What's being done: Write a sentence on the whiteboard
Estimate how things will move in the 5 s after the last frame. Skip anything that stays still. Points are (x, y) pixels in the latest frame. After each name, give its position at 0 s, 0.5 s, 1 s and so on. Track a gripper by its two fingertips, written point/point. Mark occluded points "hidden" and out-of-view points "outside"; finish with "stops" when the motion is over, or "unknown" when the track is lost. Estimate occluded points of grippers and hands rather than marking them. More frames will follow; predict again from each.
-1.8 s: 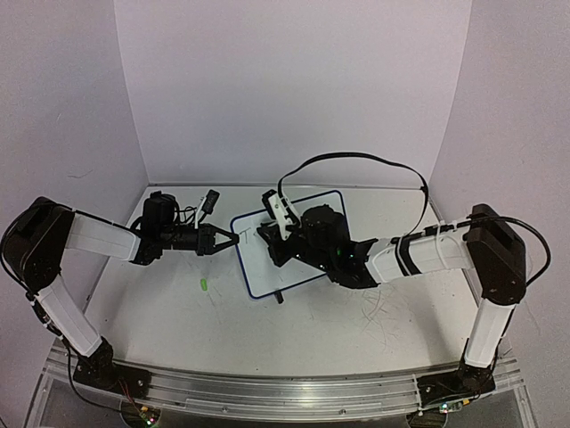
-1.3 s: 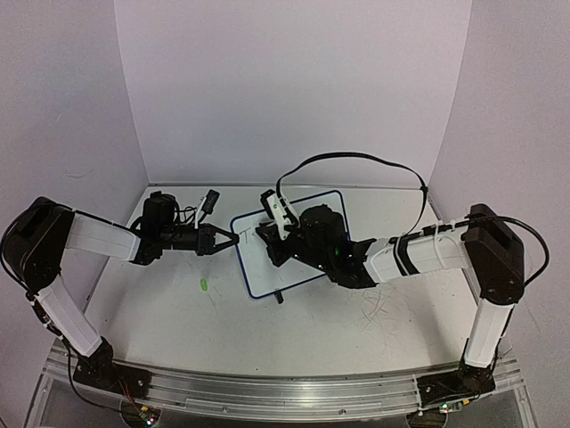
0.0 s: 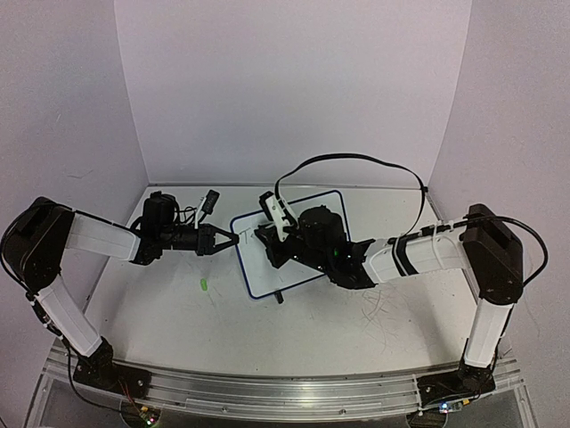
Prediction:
right gripper: (254, 232)/(258, 226) (254, 235)/(259, 230) (256, 237)/(261, 232) (257, 235)/(262, 229) (258, 234)/(262, 228) (258, 234)/(263, 228) (258, 233)/(262, 227) (257, 231)/(261, 225) (256, 229)/(260, 224) (255, 230)/(260, 224) (261, 223)/(266, 217)

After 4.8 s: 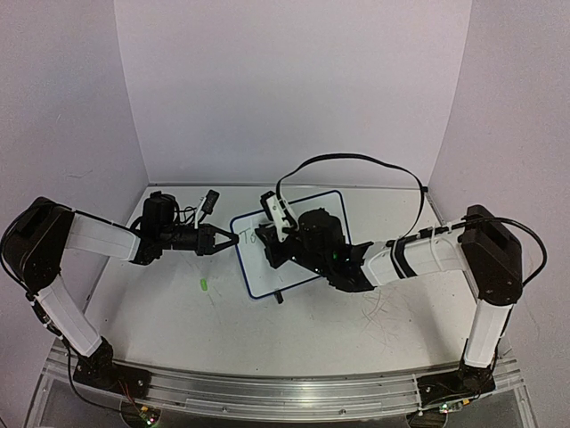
green whiteboard marker: (262, 235) (277, 217) (271, 230) (272, 231) (271, 229) (270, 229) (268, 231) (268, 235) (269, 237) (270, 236) (271, 233)
right gripper: (255, 231)/(259, 226) (269, 212)/(274, 207) (263, 226)/(267, 220) (265, 226)/(269, 221) (264, 225)/(269, 220) (262, 225)/(266, 220) (260, 228)/(265, 222) (260, 231)/(265, 226) (261, 233)/(265, 228) (262, 232)/(266, 227) (263, 229)/(267, 224)

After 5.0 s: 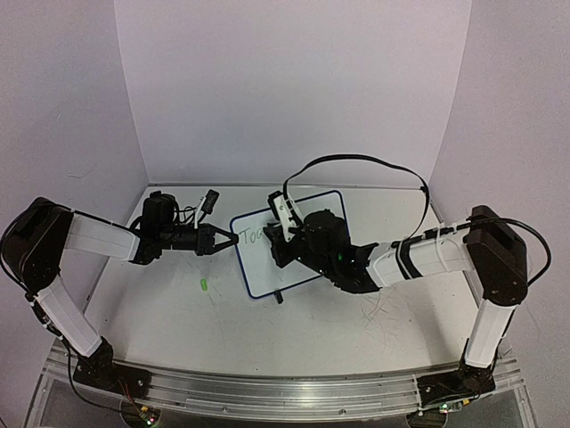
green whiteboard marker: (271, 233) (272, 227) (272, 224) (272, 224) (272, 223) (273, 223) (272, 228) (276, 234) (278, 230) stops
right gripper: (263, 229)/(267, 224) (264, 223)/(268, 218) (264, 220)/(269, 216) (264, 220)/(269, 216) (265, 219)/(270, 215) (265, 219)/(270, 215) (265, 224)/(269, 220) (268, 231)/(273, 226) (270, 227)/(275, 222) stops

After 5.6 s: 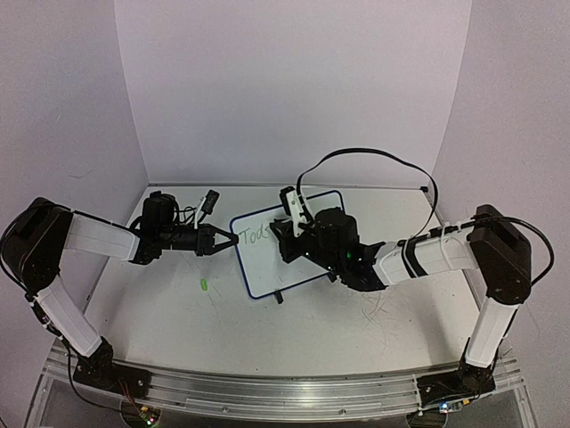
green whiteboard marker: (277, 228) (277, 229) (278, 235) (280, 232) (280, 229) (280, 227) (281, 229) (282, 231) (284, 230) (288, 221) (286, 223)
right gripper: (269, 225)/(274, 220) (269, 226)/(274, 221) (270, 231)/(275, 226) (272, 229)/(277, 224) (273, 226)/(277, 221) (273, 223)/(278, 219) (274, 225)/(279, 221) (275, 228)/(280, 223) (276, 226)/(282, 221) (280, 217)/(285, 213) (277, 219)/(283, 215)

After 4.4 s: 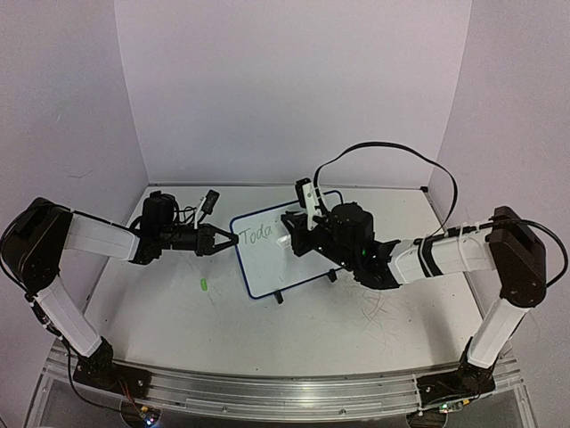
green whiteboard marker: (289, 220) (286, 222) (284, 224) (283, 226) (284, 235) (285, 231) (285, 225) (287, 227) (288, 234) (287, 241) (280, 242)
right gripper: (281, 217)/(286, 212) (278, 219)/(283, 214) (276, 221)/(282, 216) (275, 223)/(281, 218) (276, 231)/(282, 226) (277, 227)/(282, 223) (278, 222)/(283, 217) (279, 224)/(284, 219) (280, 231)/(286, 226) (280, 238)/(285, 233) (272, 238)/(277, 233)

